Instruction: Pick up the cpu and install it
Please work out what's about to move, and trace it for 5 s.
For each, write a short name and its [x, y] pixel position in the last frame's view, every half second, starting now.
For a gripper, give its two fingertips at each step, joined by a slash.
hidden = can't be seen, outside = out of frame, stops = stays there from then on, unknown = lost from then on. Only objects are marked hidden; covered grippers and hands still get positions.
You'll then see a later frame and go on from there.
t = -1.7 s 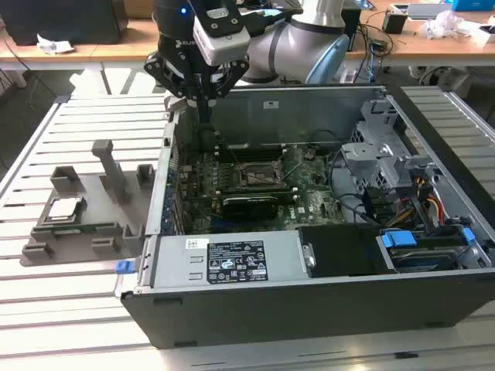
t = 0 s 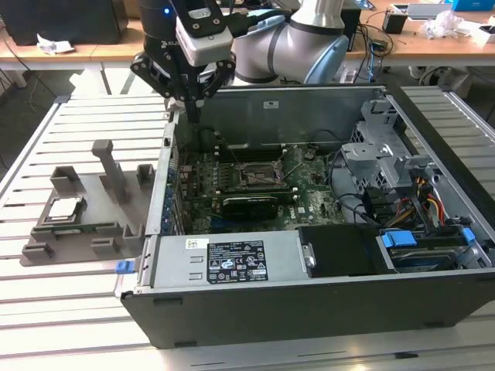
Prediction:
gripper: [199, 121]/[198, 121] [195, 121]/[195, 121] [188, 121]/[188, 121] [182, 121]/[181, 121] [176, 121]/[176, 121] [174, 121]/[174, 121] [171, 121]/[171, 121] [165, 121]/[165, 121] [158, 122]/[157, 122] [150, 122]/[150, 122] [140, 122]/[140, 122]

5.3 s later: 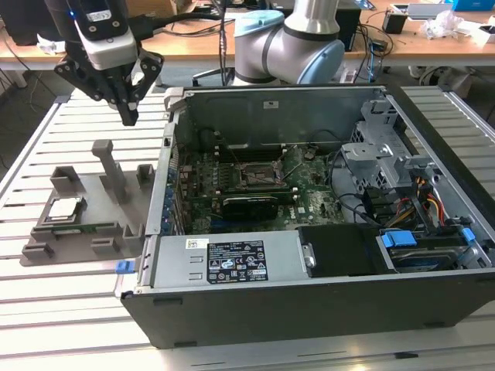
gripper: [135, 122]/[135, 122] [129, 122]/[128, 122] [122, 123]/[121, 123] [115, 123]/[115, 123] [110, 123]/[110, 123] [103, 124]/[102, 124] [94, 124]/[94, 124] [87, 125]/[86, 125] [85, 122]/[84, 122] [84, 120]/[83, 120] [74, 120]/[73, 120]

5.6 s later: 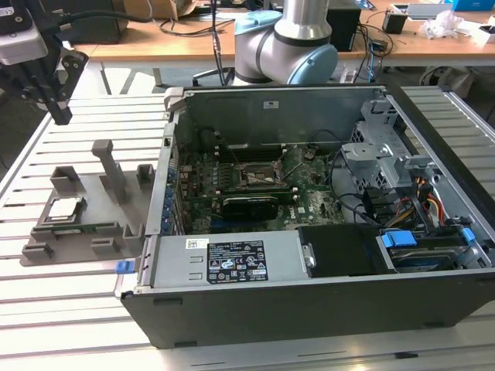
gripper: [68, 120]/[68, 120] [64, 120]/[64, 120] [59, 121]/[58, 121] [55, 121]/[55, 121] [44, 122]/[44, 122] [37, 122]/[37, 122] [32, 123]/[31, 123] [25, 123]/[25, 123] [16, 124]/[16, 124] [7, 124]/[7, 124] [7, 124]/[7, 124]

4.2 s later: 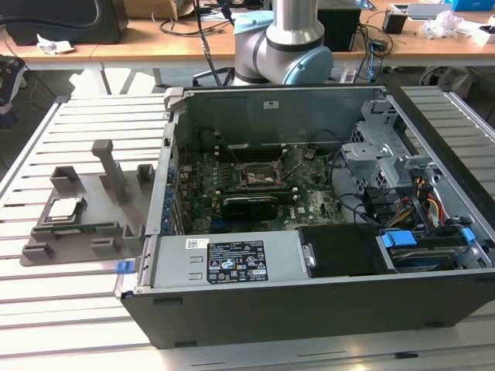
gripper: [11, 124]/[10, 124] [7, 124]/[7, 124] [7, 124]/[7, 124] [7, 124]/[6, 124] [12, 124]/[1, 125] [20, 123]/outside [25, 121]/outside [26, 123]/outside [28, 126]/outside [30, 129]/outside [32, 133]/outside

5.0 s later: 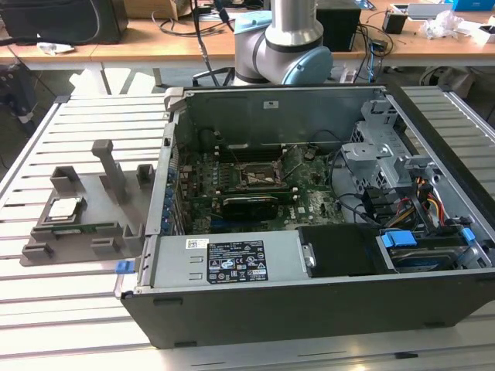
gripper: [32, 133]/outside [33, 135]/outside [34, 137]/outside [35, 138]/outside [36, 140]/outside [37, 142]/outside [38, 143]/outside [39, 145]/[1, 147] [41, 147]/[3, 149] [41, 149]/[4, 150] [43, 150]/[5, 152]

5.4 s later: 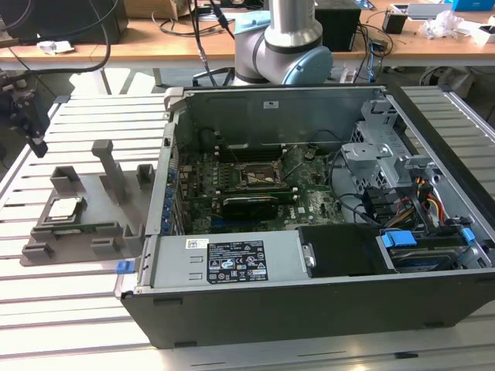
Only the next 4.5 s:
gripper: [44, 152]/[6, 154] [45, 155]/[8, 156] [47, 157]/[10, 159] [48, 159]/[12, 161] [50, 162]/[13, 163] [51, 163]/[15, 165] [52, 165]/[16, 167] [53, 167]/[17, 168] [54, 169]/[18, 170] [56, 173]/[21, 175]

